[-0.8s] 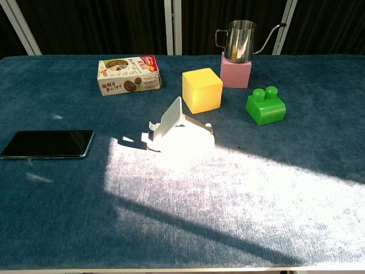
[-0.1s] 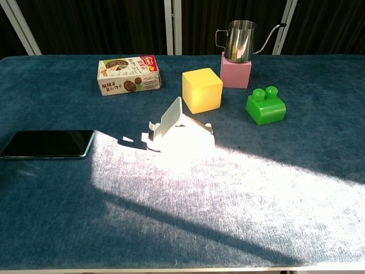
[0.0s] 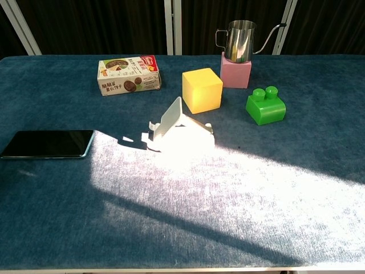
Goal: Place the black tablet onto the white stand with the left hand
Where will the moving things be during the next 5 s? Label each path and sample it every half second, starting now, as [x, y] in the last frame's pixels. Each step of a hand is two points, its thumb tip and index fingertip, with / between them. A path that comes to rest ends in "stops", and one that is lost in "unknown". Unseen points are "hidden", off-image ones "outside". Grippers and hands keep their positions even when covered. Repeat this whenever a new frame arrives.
black tablet: [50, 144] [50, 144] [50, 144] [51, 143] [51, 144] [55, 130] [79, 100] [127, 82] [159, 87] [168, 95] [168, 102]
left robot hand: outside outside [53, 162]/[69, 126] [54, 160]/[71, 128] [56, 159]/[71, 128] [60, 145]/[71, 113] [84, 112]/[93, 83] [133, 90]/[136, 60] [166, 98]/[165, 64] [176, 105]/[175, 71] [175, 113]/[177, 80]

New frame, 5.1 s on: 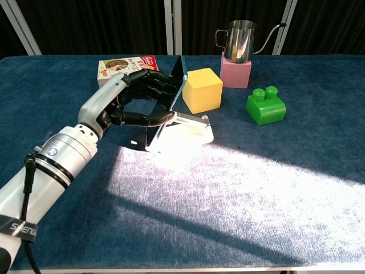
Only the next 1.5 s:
black tablet: [167, 104] [173, 105] [177, 107] [177, 107]
left robot hand: [174, 115]/[177, 82] [180, 117]/[180, 83] [178, 128]/[172, 62] outside

